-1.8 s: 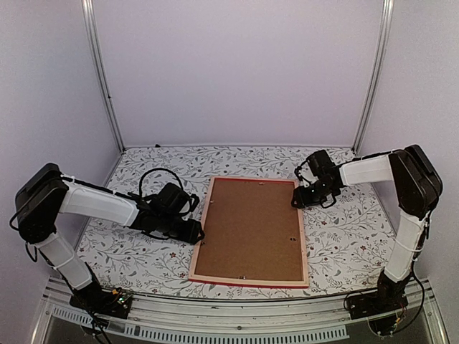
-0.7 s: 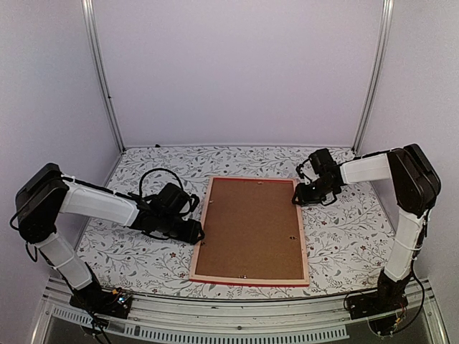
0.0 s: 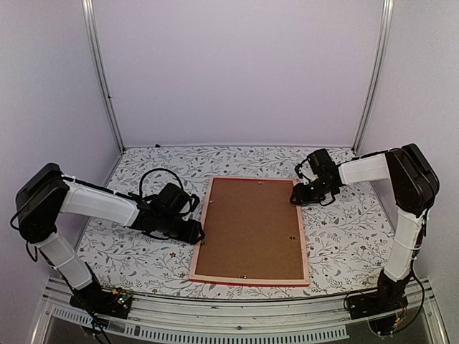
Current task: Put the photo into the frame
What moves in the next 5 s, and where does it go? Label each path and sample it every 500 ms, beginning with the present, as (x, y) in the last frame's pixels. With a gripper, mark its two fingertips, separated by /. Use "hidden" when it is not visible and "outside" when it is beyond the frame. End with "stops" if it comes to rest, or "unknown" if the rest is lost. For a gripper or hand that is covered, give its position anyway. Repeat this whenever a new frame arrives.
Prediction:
red wooden picture frame with brown backing: (252, 228) (252, 228) (252, 228) (253, 228) (257, 228) (261, 227) stops
robot's left gripper: (190, 234)/(203, 237) (190, 234)/(204, 237) (191, 234)/(204, 237) (194, 235)/(207, 238) (211, 247)/(222, 253) (201, 237)/(216, 244) (200, 236)/(215, 243) (200, 236)/(215, 243) (200, 236)/(215, 243) (194, 234)/(213, 241) (189, 231)/(211, 238)
robot's right gripper: (291, 201)/(302, 200) (292, 201)/(300, 200) (293, 201)/(299, 200) (289, 200)/(300, 199) (288, 193)/(300, 193) (295, 197)/(305, 197) (295, 196)/(304, 196) (295, 196)/(301, 196) (295, 196)/(301, 196) (296, 199)/(310, 198) (303, 220)/(320, 221)

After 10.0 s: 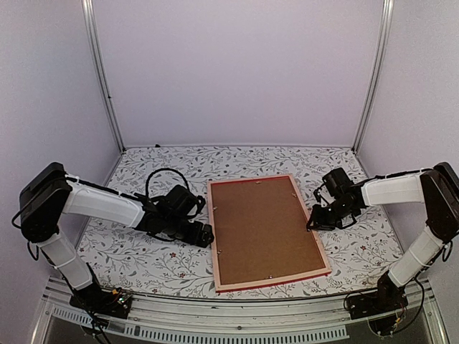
robot's left gripper: (190, 233)/(212, 239) (187, 231)/(210, 236) (182, 226)/(206, 232) (182, 210)/(205, 216) (181, 195)/(204, 201) (191, 198)/(205, 203) (186, 220)/(194, 221) (187, 242)/(204, 244) (190, 219)/(212, 225) (186, 221)/(203, 224) (190, 222)/(200, 223)
robot's right gripper: (309, 227)/(315, 227) (305, 224)/(317, 226) (302, 215)/(311, 215) (293, 199)/(296, 198) (273, 192)/(275, 191) (268, 190)/(279, 184) (308, 198)/(327, 199) (314, 219)/(330, 222) (306, 208)/(317, 209) stops

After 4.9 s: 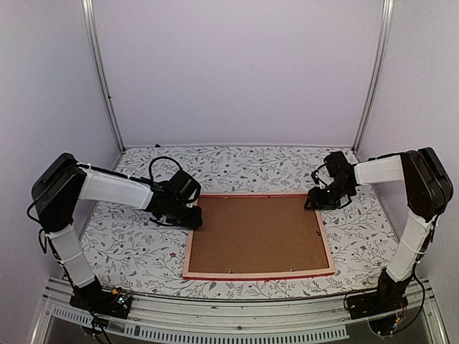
robot's right gripper: (305, 208)/(316, 208) (305, 208)/(316, 208) (303, 208)/(319, 209) (314, 225)/(332, 228) (314, 231)/(327, 234) stops

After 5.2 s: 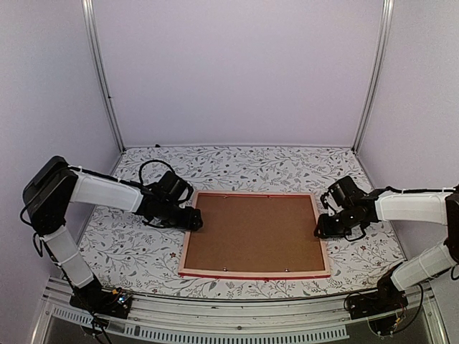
red wooden picture frame with brown backing: (254, 234) (251, 233) (250, 232) (248, 232) stops
robot's right gripper: (314, 234)/(323, 234) (311, 238)/(319, 238) (311, 237)/(317, 237) (309, 236)/(314, 236) (305, 233)/(316, 233) (307, 233)/(318, 232) (307, 234)/(316, 233) (307, 231)/(314, 231) (307, 230)/(313, 230) (305, 230)/(310, 230) (302, 227)/(314, 226)

